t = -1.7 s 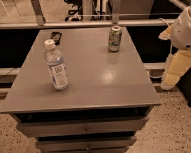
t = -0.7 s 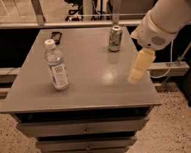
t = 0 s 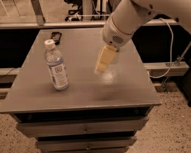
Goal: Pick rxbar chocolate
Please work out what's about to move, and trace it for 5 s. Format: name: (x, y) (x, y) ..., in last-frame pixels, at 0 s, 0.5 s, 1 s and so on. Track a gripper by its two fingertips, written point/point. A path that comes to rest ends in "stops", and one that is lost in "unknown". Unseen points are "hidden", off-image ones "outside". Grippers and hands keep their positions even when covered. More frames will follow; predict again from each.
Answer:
robot gripper: (97, 73)/(101, 32) (88, 70)/(94, 30) (72, 65)/(81, 28) (58, 59)/(68, 27) (55, 54)/(66, 28) (52, 50)/(64, 29) (50, 47)/(62, 29) (48, 47)/(60, 30) (49, 48)/(59, 33) (50, 45)/(58, 34) (54, 40)/(59, 34)

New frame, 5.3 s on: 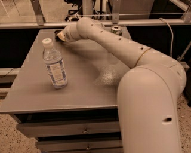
black rxbar chocolate bar: (59, 36) (64, 37) (67, 43) stops
robot gripper: (58, 36)/(60, 33) (61, 30)/(63, 29) (64, 27)/(66, 25) (68, 27)/(69, 26) (69, 31)/(70, 29) (65, 39)/(71, 31) (58, 50)/(78, 25) (56, 50)/(74, 27) (55, 51)/(72, 30) (56, 51)/(71, 34) (58, 48)/(68, 37)

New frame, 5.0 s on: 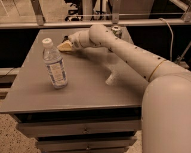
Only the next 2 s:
black rxbar chocolate bar: (67, 43) (67, 41) (68, 39) (65, 30) (64, 25)
robot gripper: (58, 48)/(68, 37) (61, 43)/(66, 38) (62, 37)/(66, 34) (60, 27)/(63, 25) (59, 22)/(61, 20)

